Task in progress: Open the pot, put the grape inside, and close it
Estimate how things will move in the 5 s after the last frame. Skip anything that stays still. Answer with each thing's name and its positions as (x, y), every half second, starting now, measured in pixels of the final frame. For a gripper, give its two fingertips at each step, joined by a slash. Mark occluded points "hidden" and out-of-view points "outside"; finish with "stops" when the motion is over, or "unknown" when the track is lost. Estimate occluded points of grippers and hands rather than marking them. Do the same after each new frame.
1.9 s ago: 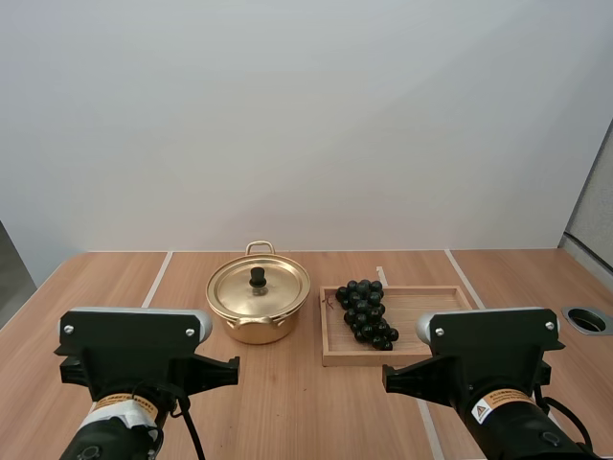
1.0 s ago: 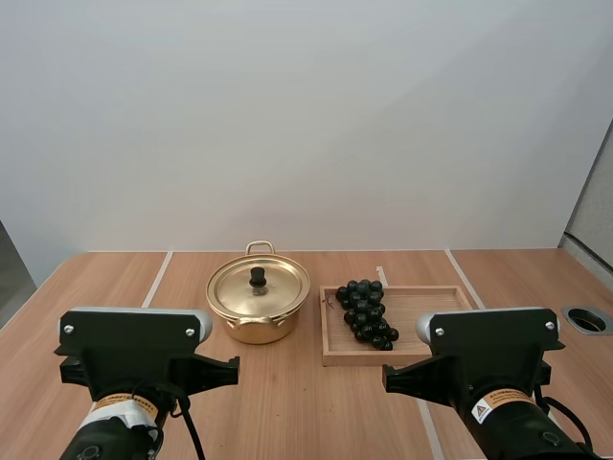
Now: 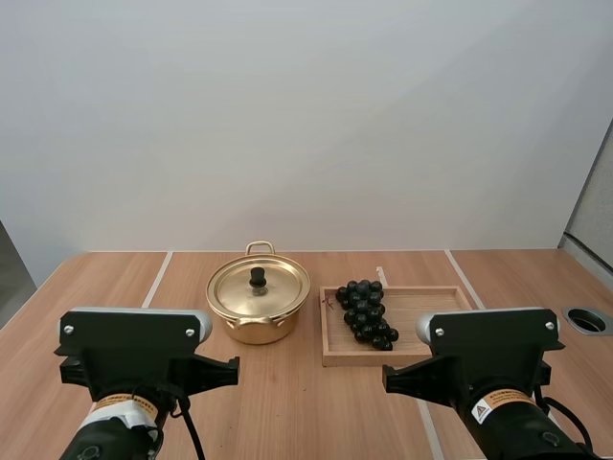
robot's left gripper: (178, 326)/(178, 326) (178, 326)/(178, 326) (165, 259)/(165, 259) (159, 191)/(159, 191) (167, 164)/(167, 164) (227, 196)/(227, 196) (248, 230)/(248, 230) (259, 240)/(259, 240) (239, 242)/(239, 242) (234, 235)/(240, 241) (231, 211)/(258, 242)
robot's right gripper: (436, 336)/(437, 336) (436, 336)/(437, 336) (442, 300)/(442, 300) (442, 223)/(442, 223) (435, 172)/(435, 172) (423, 183)/(423, 183) (401, 204)/(401, 204) (385, 202)/(385, 202) (403, 200)/(403, 200) (403, 199)/(405, 198) (382, 200)/(424, 180)

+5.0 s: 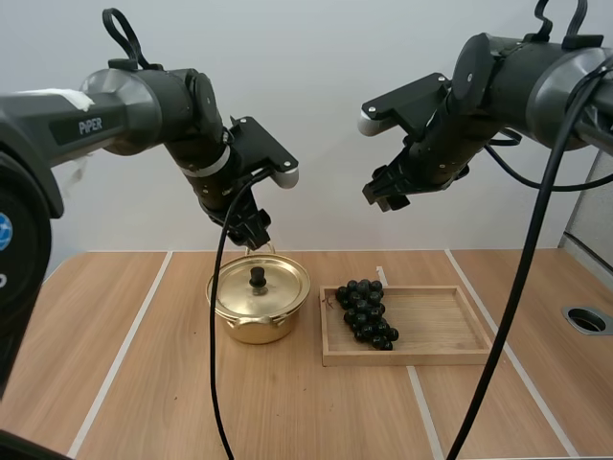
gold pot lid with black knob: (259, 286) (259, 286) (259, 286) (259, 286) (259, 285) (258, 226) (256, 165) (263, 121) (265, 101) (265, 99) (262, 83)
bunch of dark grapes: (366, 312) (366, 312) (366, 312) (366, 312) (366, 312) (366, 312) (366, 312) (366, 312) (366, 314) (362, 312) (356, 296)
robot's left gripper: (231, 211)/(258, 242) (242, 246)/(266, 273) (245, 261)/(268, 286) (252, 262)/(275, 287) (259, 270)/(268, 279) (257, 215)/(267, 224) (250, 145)/(264, 156) (253, 94)/(270, 106) (252, 78)/(270, 90) (252, 78)/(270, 90) (250, 71)/(269, 84)
robot's right gripper: (382, 200)/(424, 180) (382, 200)/(424, 181) (377, 198)/(420, 181) (376, 198)/(419, 181) (376, 198)/(419, 181) (362, 239)/(401, 228) (347, 269)/(384, 263) (345, 292)/(381, 287) (343, 308)/(378, 305) (339, 306)/(361, 304) (339, 299)/(360, 296)

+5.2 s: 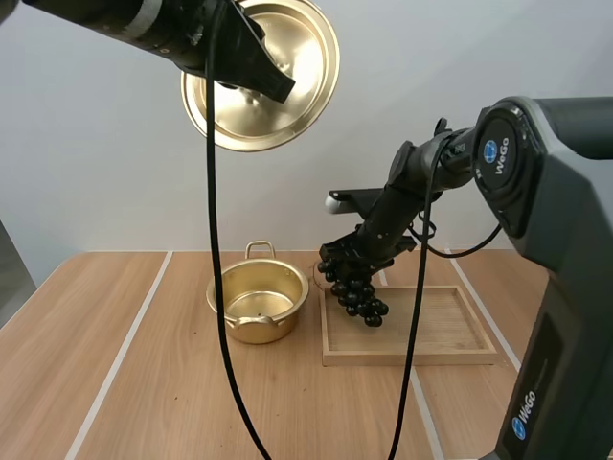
gold pot lid with black knob: (261, 73) (252, 47) (244, 20) (227, 4) (206, 1) (202, 0) (203, 0) (200, 0) stops
bunch of dark grapes: (352, 286) (318, 263) (283, 241) (259, 235) (252, 254) (255, 271) (262, 285) (258, 290) (252, 298) stops
robot's left gripper: (245, 49)/(265, 63) outside outside outside outside outside outside outside outside stops
robot's right gripper: (340, 276)/(358, 273) (343, 230)/(359, 227) (296, 192)/(311, 189) (250, 222)/(264, 217) (248, 241)/(260, 236) (246, 261)/(258, 257) (258, 279)/(269, 274) (260, 288)/(270, 283) (257, 303)/(268, 299) (257, 303)/(268, 299) (244, 309)/(274, 298)

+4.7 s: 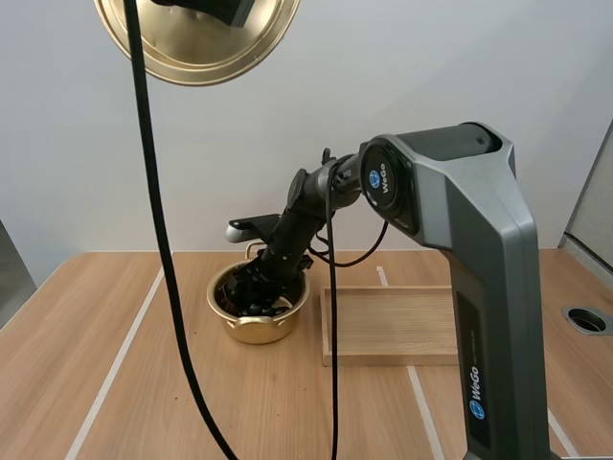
gold pot lid with black knob: (196, 0) (196, 0) (196, 0) (196, 0) (199, 0) (217, 36) (236, 128) (247, 206) (253, 242) (253, 257) (255, 266)
robot's left gripper: outside outside outside outside outside outside/(226, 13) (228, 114)/(245, 123) (241, 200)/(256, 205) (247, 229)/(260, 233) (260, 242)/(272, 248) (248, 257)/(261, 263)
robot's right gripper: (249, 306)/(273, 298) (243, 306)/(274, 296) (245, 274)/(276, 261) (244, 228)/(278, 213) (325, 194)/(363, 182) (410, 168)/(456, 156) (428, 152)/(454, 146) (426, 148)/(426, 148) (424, 147)/(424, 147) stops

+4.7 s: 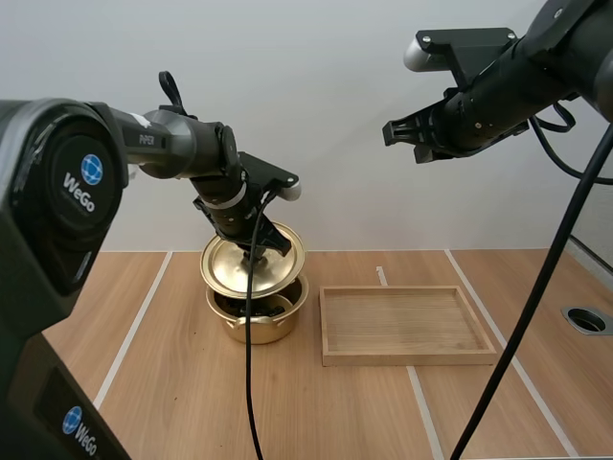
gold pot lid with black knob: (253, 260) (256, 270) (258, 280) (259, 285) stops
robot's left gripper: (250, 242)/(262, 249) (250, 268)/(262, 274) (254, 269)/(266, 275) (256, 271)/(268, 277) (254, 272)/(266, 278) (242, 268)/(275, 284) (240, 242)/(275, 258) (227, 105)/(271, 127) (228, 74)/(229, 74) (181, 17)/(181, 17) (147, 82)/(147, 82)
robot's right gripper: (422, 151)/(422, 151) (421, 153)/(421, 153) (421, 153)/(421, 153) (421, 153)/(421, 153) (421, 153)/(421, 153) (420, 154)/(421, 154) (420, 154)/(421, 154) (420, 155)/(420, 155) (416, 153)/(416, 153) (399, 138)/(399, 138) (405, 184)/(405, 184)

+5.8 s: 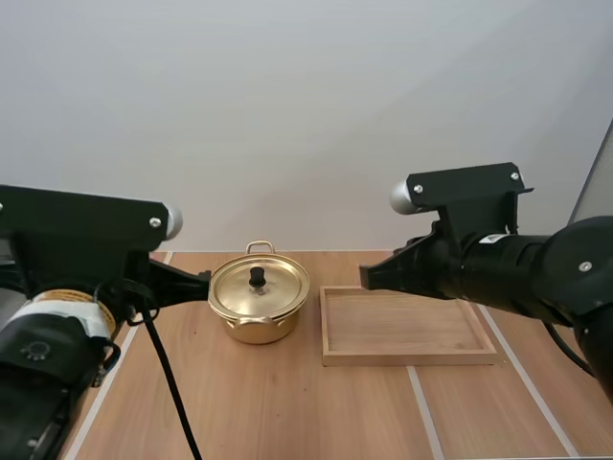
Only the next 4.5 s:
robot's left gripper: (138, 239)/(138, 239) (174, 287)/(174, 287) (181, 311)/(181, 311) (184, 306)/(184, 306) (170, 295)/(170, 295) (167, 297)/(167, 297) (182, 314)/(182, 314) (186, 326)/(186, 326) stops
robot's right gripper: (401, 255)/(402, 255) (401, 273)/(401, 273) (402, 271)/(402, 271) (411, 259)/(411, 259) (418, 292)/(418, 292) (445, 297)/(445, 297) (448, 314)/(448, 314) (437, 336)/(437, 336) stops

